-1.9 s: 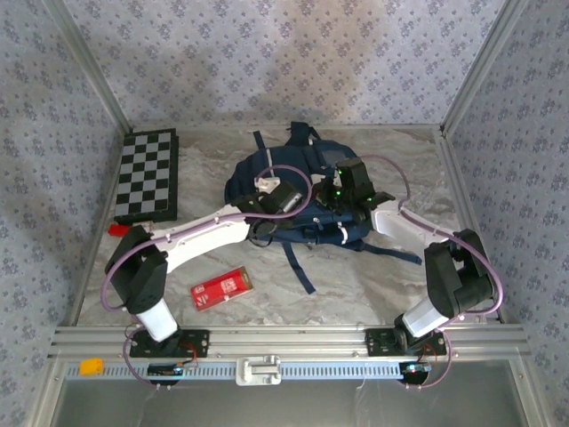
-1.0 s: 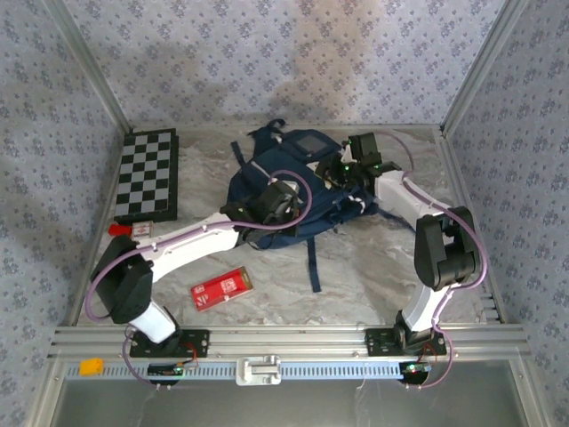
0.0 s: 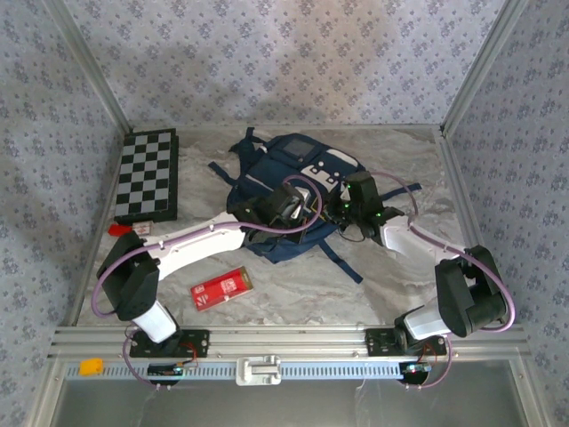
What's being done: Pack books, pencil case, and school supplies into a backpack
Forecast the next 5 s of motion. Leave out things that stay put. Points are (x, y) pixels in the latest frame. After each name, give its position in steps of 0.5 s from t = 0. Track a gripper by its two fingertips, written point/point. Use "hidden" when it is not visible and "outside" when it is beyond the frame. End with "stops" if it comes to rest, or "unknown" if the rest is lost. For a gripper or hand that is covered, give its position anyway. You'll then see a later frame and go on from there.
navy blue backpack: (296, 195) (306, 196) (310, 198) (312, 201) (314, 199) (315, 196) stops
left gripper: (301, 234)/(300, 238) (285, 228)/(283, 232) (298, 229)/(296, 234) (313, 232)/(311, 237) (310, 232)/(308, 237) (281, 224)/(278, 228) (278, 211)/(276, 215) (272, 218)/(269, 230) (237, 245)/(235, 256) (213, 270)/(203, 292) (223, 276)/(208, 299)
right gripper: (317, 206)/(328, 221) (337, 197)/(347, 209) (344, 204)/(356, 219) (349, 211)/(362, 228) (357, 202)/(367, 214) (363, 192)/(373, 203) (363, 189)/(374, 200) (347, 202)/(363, 217) (289, 238)/(291, 251) (265, 254)/(268, 266) (263, 254)/(265, 266)

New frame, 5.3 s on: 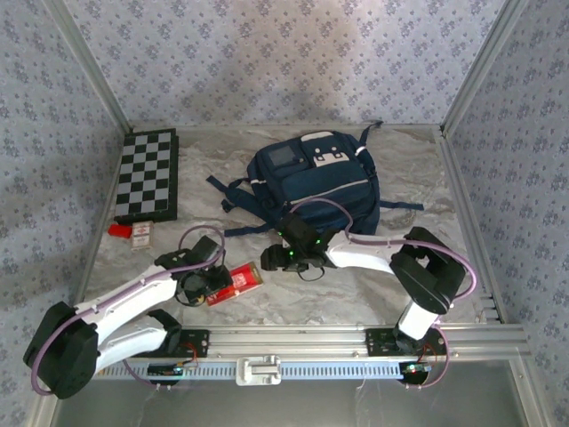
flat red stationery pack: (233, 284) (252, 271) (252, 270) (252, 270) (284, 233) (322, 203) (369, 202) (370, 210) (353, 204) (336, 198) (325, 195)
left gripper: (229, 277)/(212, 300) (243, 265)/(226, 286) (241, 267)/(226, 288) (240, 270)/(226, 290) (252, 233)/(244, 249) (274, 206)/(269, 219) (326, 215)/(316, 225) (329, 205)/(323, 215) (323, 201)/(317, 208) (316, 197)/(312, 201) (312, 194)/(309, 198)
right gripper: (262, 256)/(265, 269) (260, 257)/(263, 270) (265, 256)/(267, 265) (269, 254)/(271, 261) (303, 225)/(305, 230) (342, 201)/(344, 207) (391, 205)/(392, 210) (390, 212)/(392, 217) (374, 204)/(376, 210) (357, 197)/(360, 203) (345, 193)/(349, 200)

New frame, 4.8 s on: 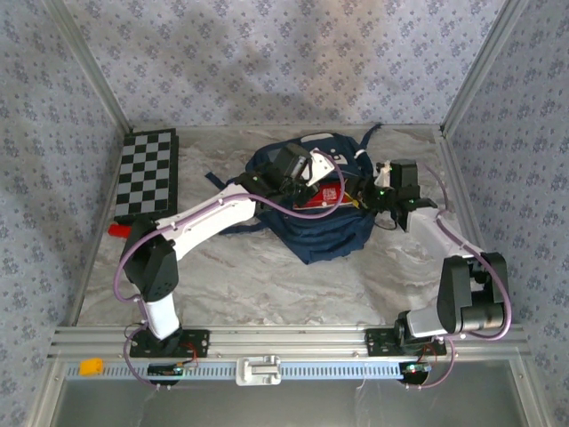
left gripper: (312, 194)/(309, 197) (312, 195)/(310, 198) (313, 196)/(310, 199) (313, 197)/(310, 200) (314, 195)/(311, 198) (314, 195)/(311, 198) (322, 194)/(309, 208) (285, 177)/(277, 193) (285, 175)/(275, 203) (288, 183)/(281, 209) (286, 199)/(280, 208)
right gripper: (347, 192)/(350, 198) (343, 194)/(347, 203) (340, 196)/(344, 207) (336, 198)/(340, 211) (320, 213)/(324, 224) (317, 208)/(320, 220) (362, 206)/(368, 221) (326, 212)/(331, 226) (316, 214)/(324, 229) (320, 211)/(328, 223) (316, 197)/(318, 206)

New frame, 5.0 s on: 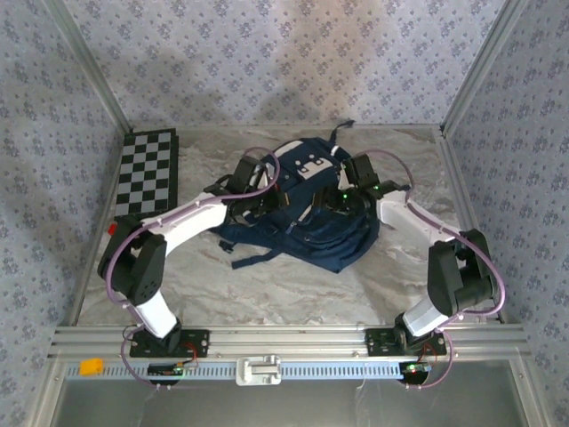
left gripper: (286, 199)/(280, 208) (297, 204)/(292, 211) (302, 205)/(297, 212) (302, 205)/(297, 212) (302, 206)/(297, 213) (302, 206)/(297, 213) (302, 206)/(297, 213) (302, 206)/(297, 213) (301, 206)/(295, 213) (299, 207)/(291, 218) (296, 209)/(284, 229)
right gripper: (316, 197)/(318, 206) (323, 205)/(325, 217) (304, 219)/(309, 231) (302, 222)/(307, 234) (308, 222)/(313, 238) (294, 224)/(300, 239) (279, 222)/(283, 230) (281, 222)/(285, 229) (286, 223)/(290, 230) stops

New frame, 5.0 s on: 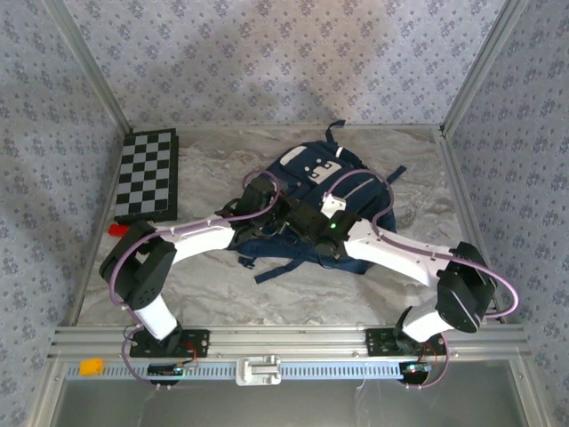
navy blue backpack: (320, 211) (320, 211) (318, 211) (318, 211) (317, 211) (315, 209) (314, 204) stops
left gripper: (296, 209)/(284, 229) (297, 209)/(280, 232) (299, 209)/(280, 232) (298, 209)/(279, 232) (297, 209)/(277, 232) (292, 201)/(274, 223) (287, 188)/(272, 210) (289, 206)/(275, 224) (284, 207)/(276, 217) (273, 192)/(265, 201) (286, 202)/(273, 218)
right gripper: (287, 220)/(292, 226) (293, 220)/(298, 226) (300, 222)/(304, 229) (307, 228)/(312, 238) (320, 234)/(324, 246) (322, 236)/(325, 249) (302, 232)/(306, 247) (298, 231)/(302, 246) (307, 231)/(311, 246) (328, 229)/(331, 244) (313, 233)/(317, 248)

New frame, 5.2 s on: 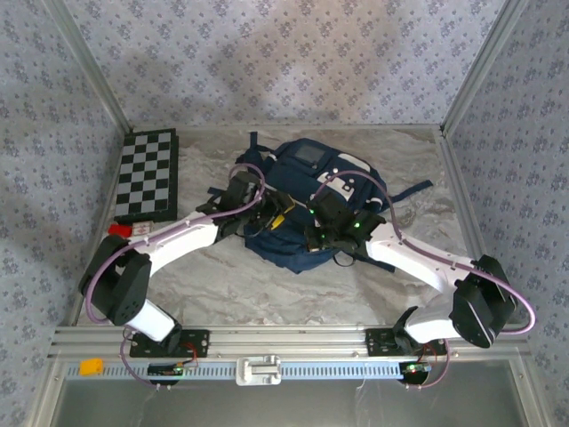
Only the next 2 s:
left gripper: (292, 206)/(276, 225) (285, 202)/(271, 218) (276, 193)/(257, 212) (212, 202)/(194, 210) (195, 214)/(190, 223)
right gripper: (308, 234)/(312, 249) (319, 228)/(323, 242) (330, 219)/(333, 233) (377, 221)/(385, 229) (374, 215)/(378, 225)

